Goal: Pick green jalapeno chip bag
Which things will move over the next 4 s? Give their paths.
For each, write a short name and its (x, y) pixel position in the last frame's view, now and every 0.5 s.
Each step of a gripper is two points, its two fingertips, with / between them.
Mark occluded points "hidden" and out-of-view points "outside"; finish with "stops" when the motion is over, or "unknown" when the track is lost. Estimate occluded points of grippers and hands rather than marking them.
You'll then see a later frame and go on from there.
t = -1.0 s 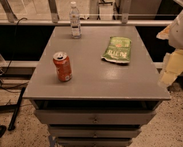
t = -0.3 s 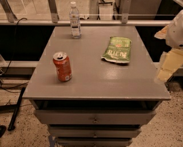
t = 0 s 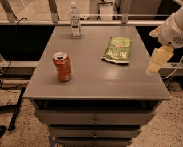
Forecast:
green jalapeno chip bag: (118, 50) (118, 50) (118, 50) (118, 50) (118, 49) (117, 48) (118, 47) (118, 47) (120, 41)
robot gripper with yellow fingers: (149, 73)/(150, 34) (141, 65)/(146, 31) (133, 59)/(141, 31) (126, 56)/(137, 32) (121, 53)/(132, 36) (119, 51)/(127, 40) (119, 46)/(124, 40) (121, 39)/(123, 36) (123, 32)/(124, 29)

